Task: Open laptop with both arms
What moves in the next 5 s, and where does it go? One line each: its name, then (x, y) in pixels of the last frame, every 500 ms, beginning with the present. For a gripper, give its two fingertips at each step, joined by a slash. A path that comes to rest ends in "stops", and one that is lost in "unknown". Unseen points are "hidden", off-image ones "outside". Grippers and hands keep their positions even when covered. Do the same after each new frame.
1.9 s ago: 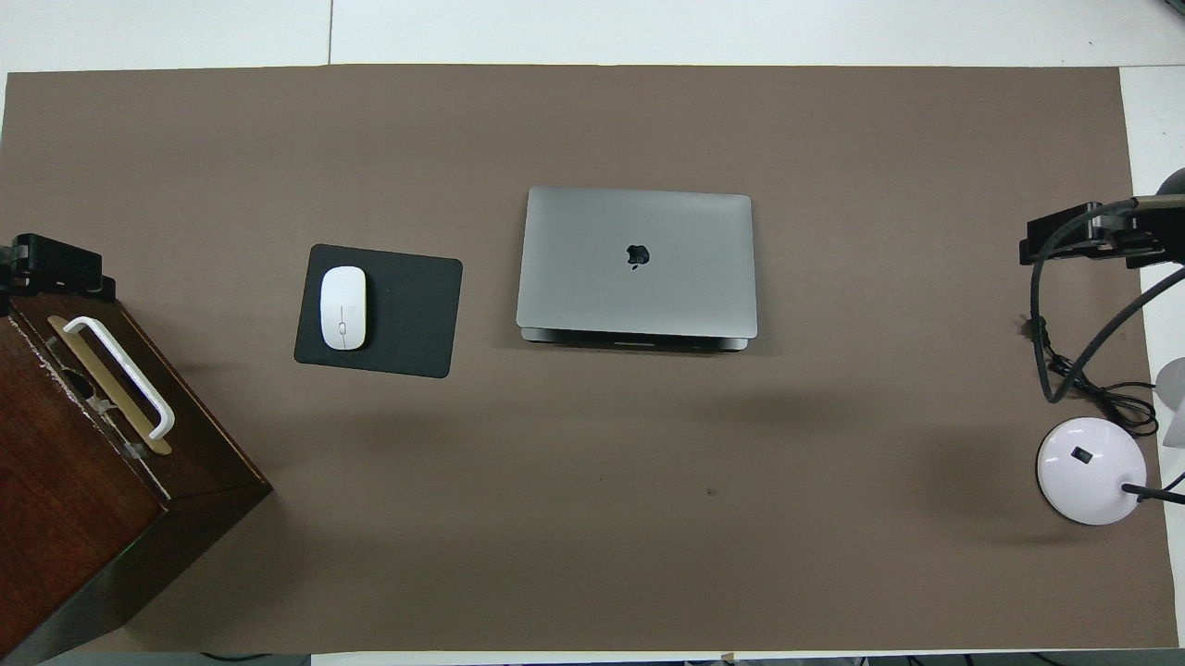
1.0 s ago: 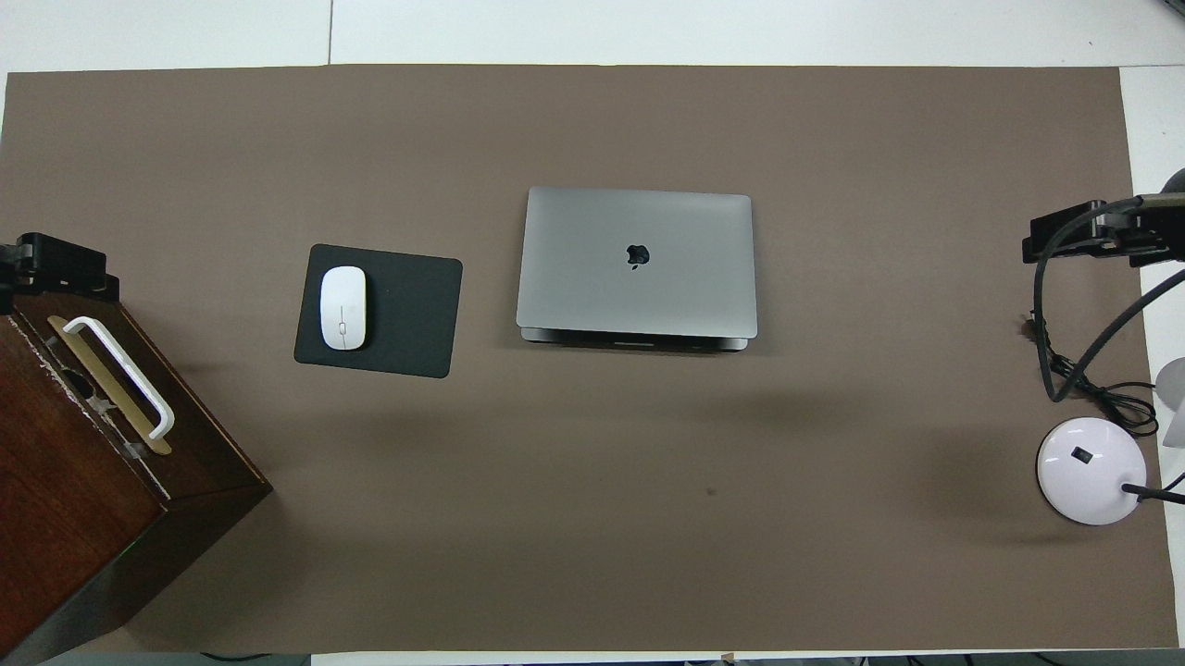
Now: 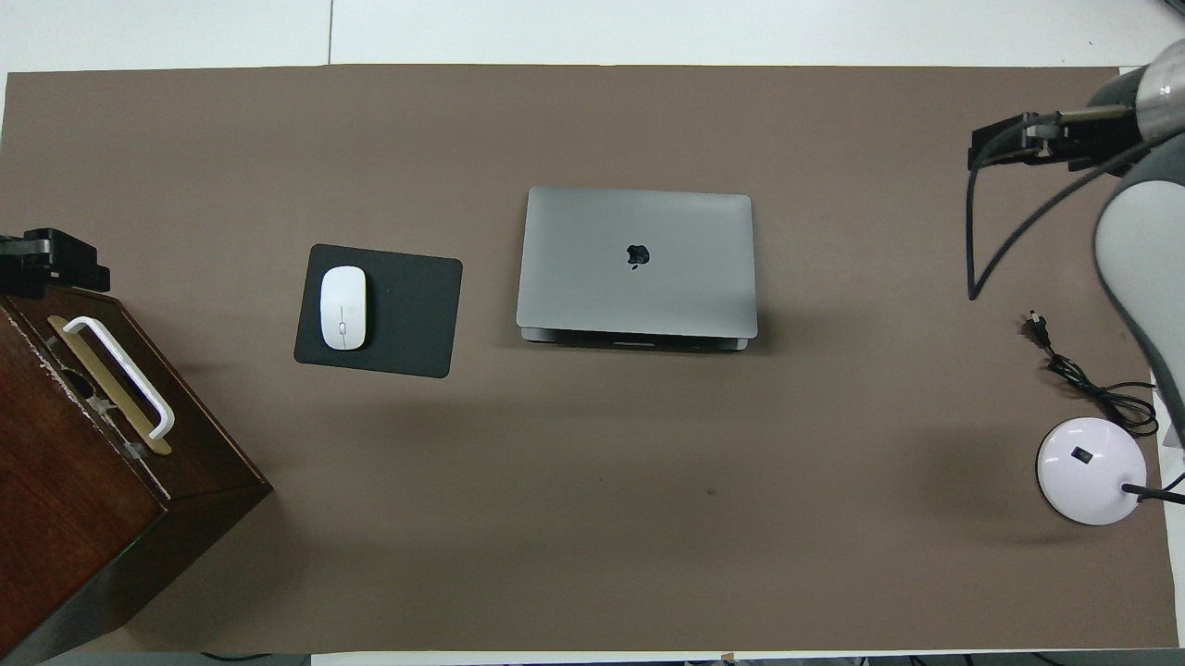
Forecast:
robot's left gripper: (99, 279)/(31, 287) (96, 235)/(95, 235) (128, 216)/(128, 216) (174, 220)/(173, 220) (293, 280)/(292, 279) (373, 351)/(372, 350) (441, 375)/(440, 375) (479, 371)/(479, 371) (501, 377)/(500, 377) (516, 369)/(516, 368) (528, 348)/(528, 347)
robot's right gripper: (1074, 161)/(979, 161) (893, 71)/(814, 38) (772, 46)/outside (696, 58)/outside (629, 88)/(615, 1) (593, 108)/(583, 28) (566, 163)/(562, 94) (586, 220)/(586, 155) (593, 267)/(595, 205) (607, 286)/(610, 227) (617, 318)/(618, 260)

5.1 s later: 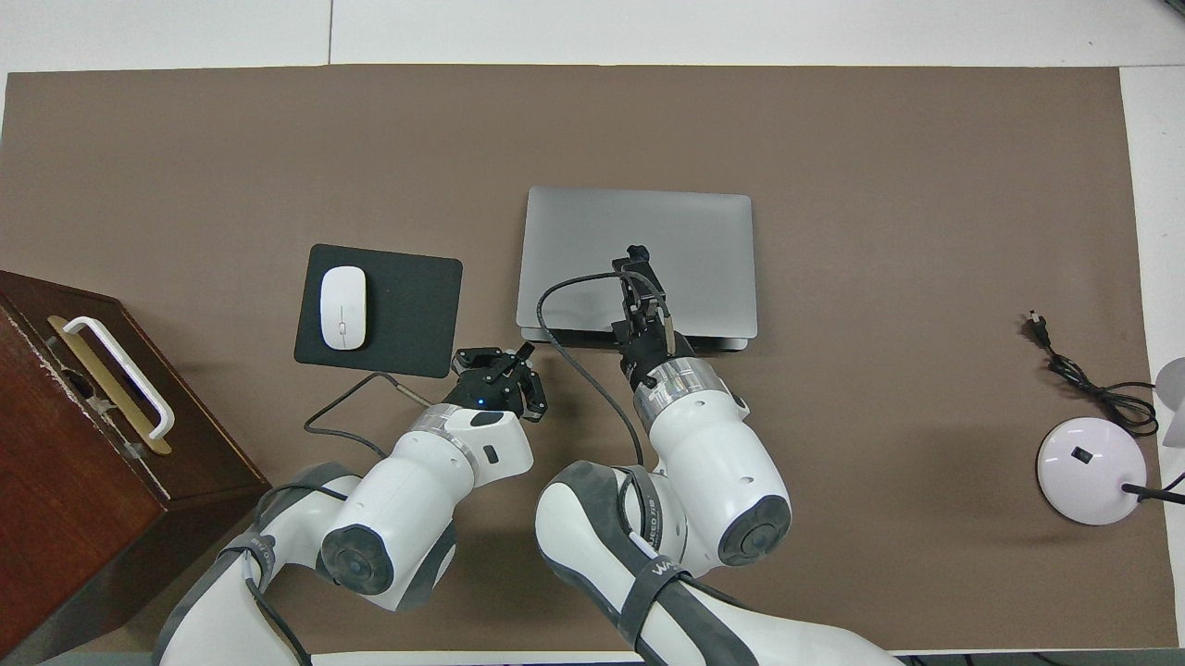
robot's left gripper: (529, 345)/(529, 345) (535, 331)/(534, 331) (530, 325)/(530, 325) (532, 318)/(531, 317) stops
robot's right gripper: (619, 320)/(620, 263) (622, 328)/(622, 271) (610, 347)/(609, 291) (614, 349)/(612, 293) (622, 346)/(619, 290) (635, 324)/(632, 268) (624, 329)/(621, 273) (617, 344)/(614, 289) (627, 337)/(624, 281) (631, 317)/(629, 261) (622, 293)/(620, 236)

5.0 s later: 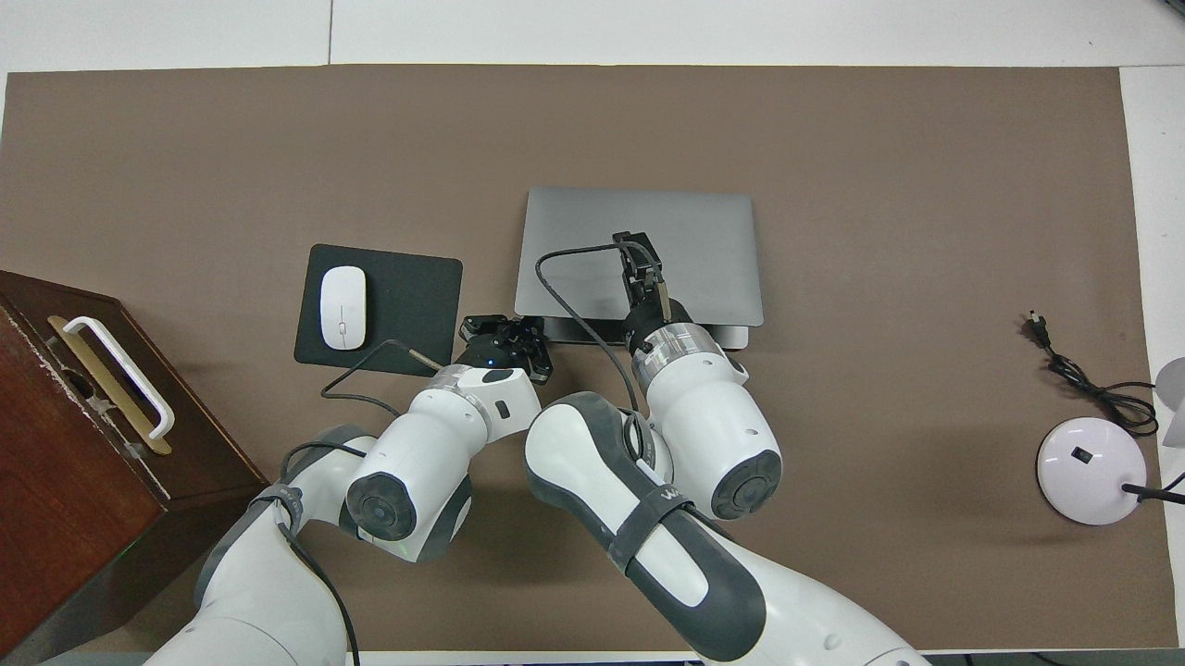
silver laptop: (639, 266) (641, 263) (642, 261) (643, 261) (643, 259) (643, 249) stops
robot's right gripper: (622, 294)/(620, 236) (620, 266)/(620, 204) (628, 247)/(626, 182) (666, 234)/(652, 163) (725, 181)/(705, 101) (736, 161)/(713, 81) (742, 141)/(719, 60) (755, 134)/(731, 54) (779, 143)/(750, 61) (873, 137)/(821, 69) (1009, 109)/(922, 77)

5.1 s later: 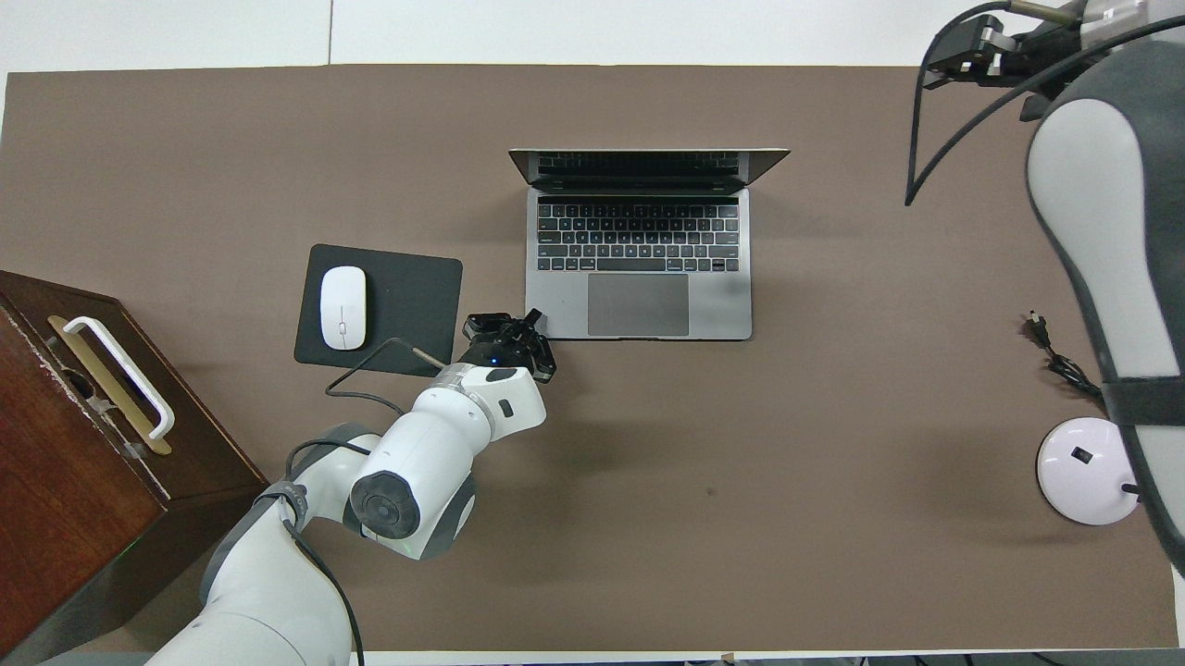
robot's left gripper: (536, 312)/(536, 312) (536, 311)/(536, 310) (534, 294)/(533, 294) (514, 286)/(514, 286) (435, 265)/(434, 265) (290, 265)/(256, 261) (189, 273)/(104, 275) (121, 278)/(29, 284) (112, 284)/(12, 285) (150, 292)/(55, 291) (131, 283)/(31, 282)
robot's right gripper: (1026, 105)/(937, 76) (1124, 110)/(1020, 105) (1155, 112)/(1044, 116) (1134, 154)/(1028, 160) (1128, 218)/(1024, 214) (1167, 224)/(1062, 222) (1172, 236)/(1066, 232) (1182, 252)/(1073, 248) (1183, 252)/(1074, 248) (1182, 255)/(1074, 251) (1172, 255)/(1066, 251)

